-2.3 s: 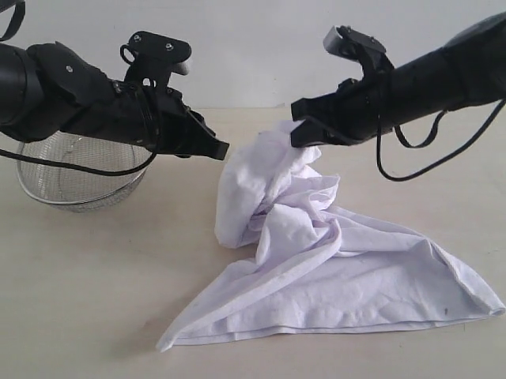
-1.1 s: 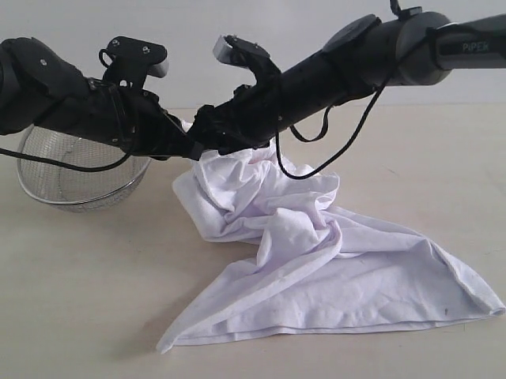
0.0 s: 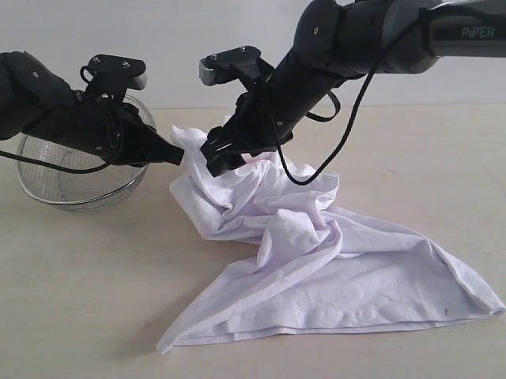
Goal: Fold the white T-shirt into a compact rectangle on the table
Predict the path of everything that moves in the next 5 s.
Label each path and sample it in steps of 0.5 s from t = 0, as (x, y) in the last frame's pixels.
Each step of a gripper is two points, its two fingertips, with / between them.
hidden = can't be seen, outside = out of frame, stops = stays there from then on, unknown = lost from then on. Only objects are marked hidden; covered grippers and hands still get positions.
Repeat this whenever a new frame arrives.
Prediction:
white T-shirt: (315, 257) (314, 256) (314, 256) (314, 256) (314, 256) (314, 256) (314, 255) (323, 244) (337, 238) (349, 241) (354, 242)
robot's left gripper: (163, 154)/(166, 154) (163, 154)/(165, 155) (163, 154)/(165, 155) (167, 160)/(169, 161) (172, 157)/(174, 158) (169, 157)/(172, 158) (169, 157)/(172, 158) (169, 157)/(172, 158) (179, 159)/(181, 160) (180, 161)/(182, 162) (180, 157)/(183, 158)
robot's right gripper: (210, 168)/(246, 151) (220, 178)/(246, 165) (231, 161)/(231, 160) (285, 106)/(285, 106) (222, 144)/(245, 129) (201, 154)/(229, 136) (218, 155)/(219, 154) (296, 92)/(296, 92) (362, 94)/(363, 93) (430, 113)/(431, 113) (385, 160)/(413, 164)

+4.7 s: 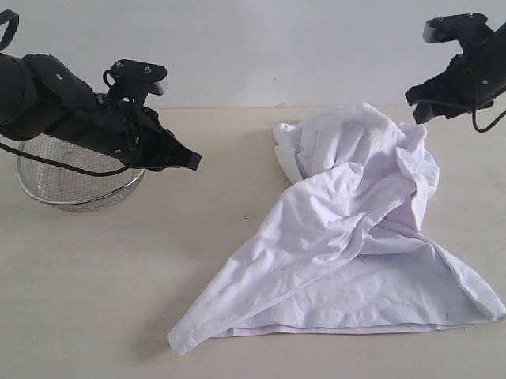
white T-shirt: (354, 242) (356, 242) (361, 239) (364, 238) (364, 238) (364, 238) (363, 238) (361, 238) (349, 241) (328, 249) (320, 251)
wire mesh basket: (86, 155) (86, 155) (86, 155) (86, 155) (86, 155) (86, 155) (85, 154) (81, 152) (65, 144) stops
robot's left gripper: (181, 159)/(183, 160) (180, 157)/(182, 158) (180, 157)/(182, 158) (180, 157)/(182, 158) (180, 157)/(182, 158) (180, 157)/(182, 158) (180, 166)/(182, 167) (158, 170)/(160, 170) (126, 164)/(128, 165) (129, 170)/(131, 170) (128, 159)/(130, 160)
robot's right gripper: (415, 120)/(442, 116) (392, 188)/(422, 189) (464, 140)/(465, 140) (453, 127)/(454, 127) (468, 132)/outside (462, 154)/(497, 150) (421, 172)/(450, 175) (423, 170)/(425, 170) (371, 114)/(372, 114) (232, 99)/(233, 99) (149, 137)/(170, 124)

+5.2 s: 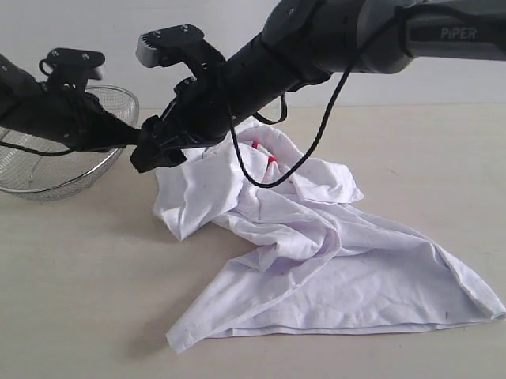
white T-shirt: (317, 252) (316, 250) (316, 250) (316, 250) (316, 250) (320, 246) (330, 235) (340, 231) stops
robot's left gripper: (124, 139)/(127, 139) (134, 126)/(137, 127) (176, 131)/(178, 132) (201, 146)/(203, 146) (196, 165)/(198, 165) (197, 170)/(199, 170) (196, 124)/(198, 125) (193, 123)/(195, 124) (192, 125)/(195, 126) (264, 156)/(268, 158) (243, 112)/(274, 125)
robot's right gripper: (133, 159)/(170, 139) (270, 126)/(300, 103) (317, 126)/(347, 110) (291, 137)/(318, 126) (271, 158)/(304, 148) (290, 157)/(291, 157) (349, 102)/(349, 101) (366, 101)/(369, 100) (384, 83)/(398, 79) (348, 148)/(349, 148) (351, 175)/(352, 174)

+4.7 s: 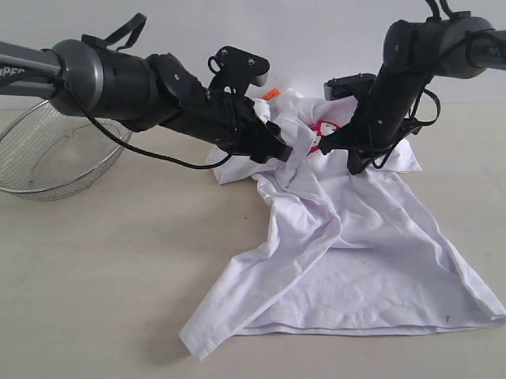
white T-shirt: (340, 231) (340, 231) (340, 230) (340, 229) (337, 227) (304, 220) (291, 213) stops
robot's left gripper: (257, 136)/(287, 150) (244, 132)/(273, 144) (263, 140)/(291, 151) (274, 158)/(277, 159) (256, 118)/(258, 119) (132, 114)/(135, 115) (123, 60)/(135, 65) (65, 20)/(99, 37) (94, 38)/(97, 39) (188, 141)/(191, 141) (234, 225)/(236, 226)
robot's right gripper: (351, 168)/(352, 168) (351, 173)/(351, 173) (350, 170)/(350, 170) (350, 170)/(350, 170) (351, 170)/(351, 170) (352, 169)/(352, 169) (354, 168)/(354, 167) (356, 163)/(356, 162) (354, 153)/(354, 153) (316, 197)/(317, 197) (342, 282)/(343, 281)

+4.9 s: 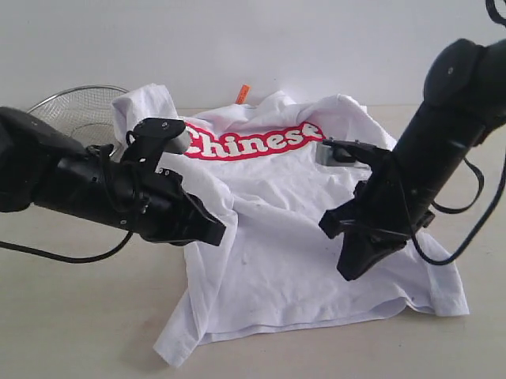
white T-shirt: (292, 216) (292, 216) (292, 216) (292, 221) (299, 233) (304, 239) (304, 239) (302, 239) (300, 239) (298, 240) (292, 244)
robot's left gripper: (219, 229)/(222, 230) (252, 255)/(255, 256) (253, 262)/(255, 263) (254, 287)/(256, 288) (246, 297)/(249, 298) (243, 281)/(246, 282) (216, 285)/(219, 286) (197, 278)/(199, 279) (166, 256)/(168, 256) (197, 259)/(200, 259) (190, 284)/(192, 285)
robot's right gripper: (340, 274)/(341, 274) (341, 257)/(341, 257) (351, 277)/(352, 277) (359, 311)/(360, 311) (379, 346)/(379, 346) (382, 290)/(383, 290) (381, 299)/(382, 299) (380, 308)/(380, 308) stops

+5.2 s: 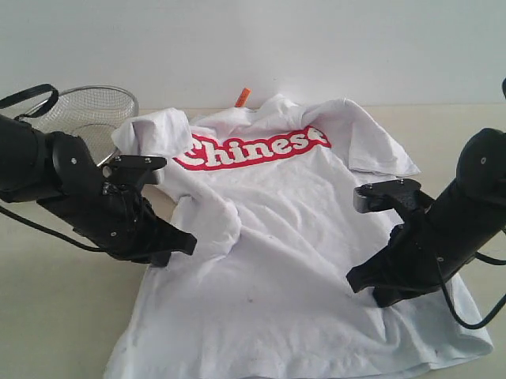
white T-shirt: (289, 246) (285, 246) (285, 246) (285, 246) (285, 246) (286, 246) (287, 246) (288, 246) (287, 246) (286, 252) (285, 265)
robot's left gripper: (161, 269)/(163, 270) (133, 263)/(135, 263) (180, 297)/(182, 299) (177, 315)/(179, 316) (177, 314)/(179, 316) (178, 311)/(180, 312) (178, 309)/(181, 311) (177, 313)/(179, 314) (176, 318)/(178, 320) (162, 339)/(164, 340) outside
robot's right gripper: (379, 306)/(379, 306) (380, 309)/(380, 309) (404, 298)/(404, 298) (435, 305)/(435, 304) (436, 314)/(437, 314) (453, 324)/(453, 324) (447, 285)/(447, 285) (433, 296)/(434, 296) (440, 315)/(441, 315) (442, 332)/(442, 332) outside

